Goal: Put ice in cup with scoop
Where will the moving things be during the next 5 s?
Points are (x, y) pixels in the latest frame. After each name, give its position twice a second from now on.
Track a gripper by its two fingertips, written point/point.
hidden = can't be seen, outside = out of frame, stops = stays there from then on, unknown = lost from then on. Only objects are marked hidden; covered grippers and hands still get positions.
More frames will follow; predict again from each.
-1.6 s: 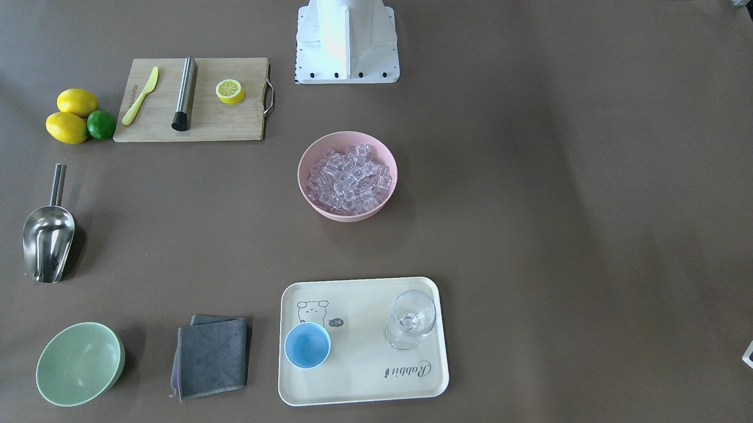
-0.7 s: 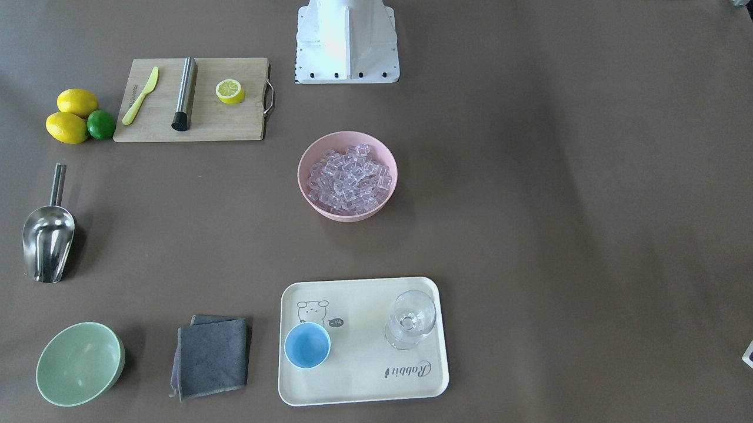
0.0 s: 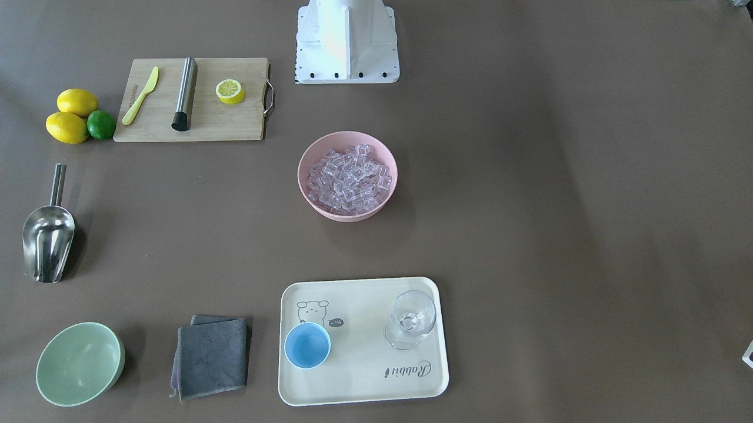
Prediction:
metal scoop: (49, 234) (49, 234) (49, 234) (49, 234) (49, 234) (49, 234) (49, 234) (43, 216) (42, 195) (65, 180) (88, 165)
robot's left gripper: outside outside outside/(737, 152) (721, 176)/(683, 161) (630, 190)/(600, 162) (533, 185)/(513, 150) (488, 177)/(474, 139) (455, 172)/(445, 135) (449, 190)/(440, 154) (447, 208)/(438, 174) (434, 218)/(427, 185)
robot's right gripper: outside outside outside (32, 165)/outside (59, 180)/(14, 185) (77, 184)/(33, 189) (77, 188)/(55, 191) (75, 179)/(65, 181) (56, 148)/(44, 150) (52, 147)/(39, 153) (46, 143)/(35, 151)

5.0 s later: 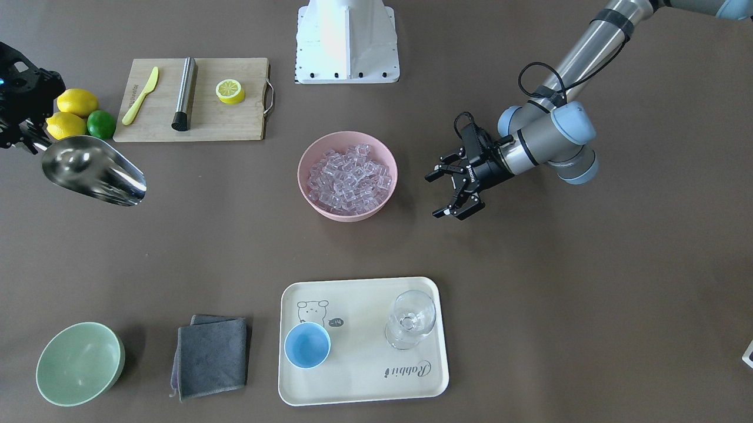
metal scoop: (86, 166) (124, 159) (162, 153) (199, 147) (226, 147) (253, 147) (265, 149) (277, 151) (287, 154) (295, 159) (301, 164)
robot's left gripper: (435, 218)/(427, 185) (424, 215)/(418, 182) (415, 212)/(408, 179) (402, 208)/(396, 174) (392, 204)/(387, 170) (388, 202)/(383, 168) stops
robot's right gripper: (46, 143)/(36, 151) (66, 137)/(59, 146) (93, 135)/(87, 144) (137, 132)/(133, 142) (165, 136)/(162, 147) (193, 129)/(191, 140) (212, 124)/(210, 134) (222, 128)/(220, 138) (233, 132)/(231, 142) (244, 136)/(242, 146) (255, 144)/(253, 153)

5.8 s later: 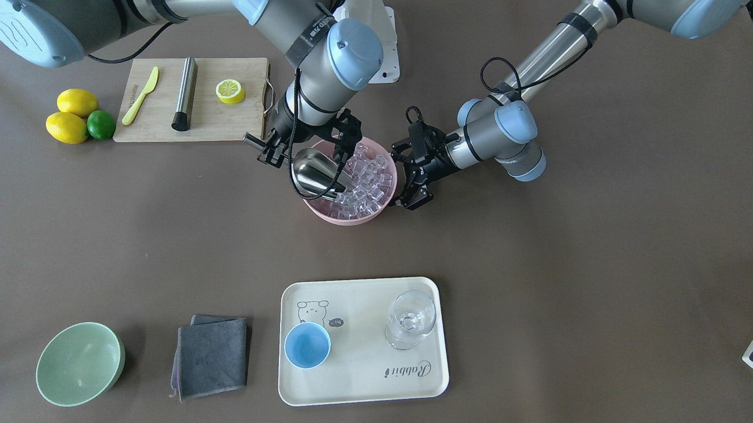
metal scoop: (311, 170) (312, 171) (314, 173) (320, 172) (325, 172) (329, 172) (331, 172) (332, 173) (336, 172) (336, 165) (326, 156)
small clump of clear ice cubes: (347, 193) (346, 193) (345, 194) (348, 194) (352, 193) (355, 193) (357, 193) (359, 193) (363, 191) (361, 182) (339, 167)
robot's right gripper: (267, 151)/(263, 160) (268, 152)/(264, 160) (268, 151)/(264, 159) (274, 150)/(269, 157) (283, 150)/(279, 157) (284, 148)/(279, 155) (284, 146)/(279, 153) (286, 149)/(281, 156) (292, 153)/(286, 160) (296, 149)/(290, 156) (293, 145)/(285, 152)

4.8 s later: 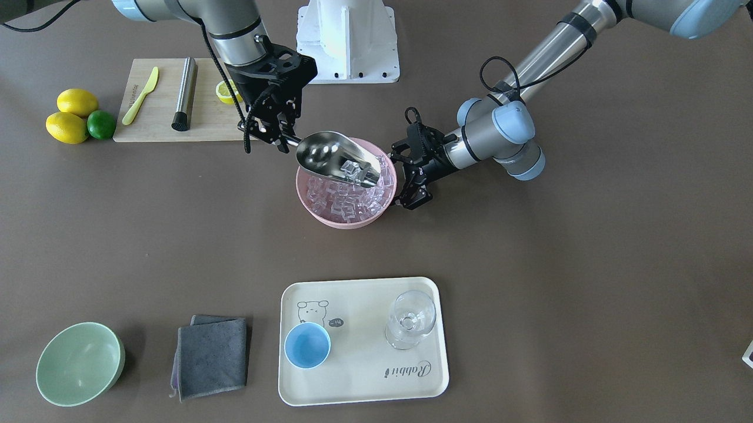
metal scoop: (332, 156) (314, 155) (296, 173) (284, 211) (272, 250) (262, 281) (265, 277) (268, 278) (270, 291) (271, 297) (269, 289)
small clump of clear ice cubes: (352, 169) (312, 162) (288, 172) hidden hidden hidden hidden hidden hidden (292, 331) (307, 345)
robot's left gripper: (387, 207)/(381, 173) (390, 209)/(383, 174) (398, 210)/(391, 176) (405, 210)/(398, 175) (422, 209)/(412, 173) (443, 221)/(427, 184) (474, 235)/(448, 201) (553, 255)/(513, 229) (632, 247)/(585, 228) (732, 202)/(685, 194) outside/(744, 158)
robot's right gripper: (294, 145)/(287, 152) (286, 150)/(277, 156) (271, 164)/(261, 171) (232, 209)/(221, 215) (222, 220)/(210, 226) (243, 216)/(232, 222) (242, 204)/(230, 209) (239, 209)/(226, 214) (243, 221)/(230, 227) (245, 220)/(232, 225) (242, 209)/(228, 214)

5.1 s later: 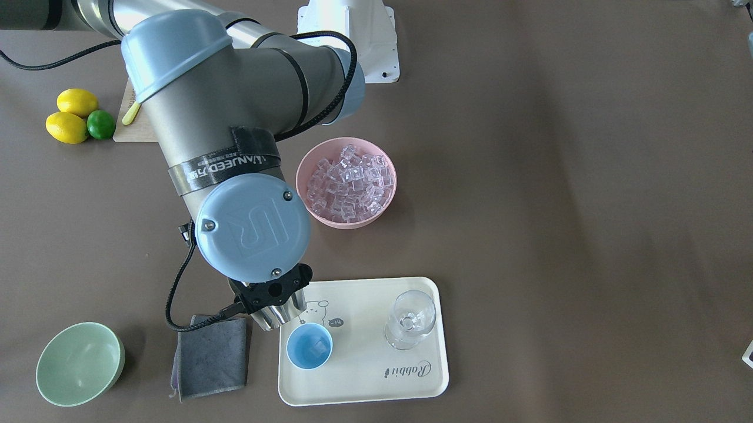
metal scoop: (268, 288) (189, 263) (115, 238) (72, 213) (83, 208) (109, 207) (133, 207) stops
robot's left gripper: outside/(752, 155) outside outside outside outside outside outside outside stops
robot's right gripper: (241, 208)/(228, 214) (207, 203)/(193, 208) (117, 169)/(102, 172) (87, 155)/(73, 155) (115, 153)/(103, 152) (149, 156)/(138, 155) (151, 167)/(141, 166) (162, 165)/(141, 164) (147, 165)/(103, 162) (28, 166)/outside outside

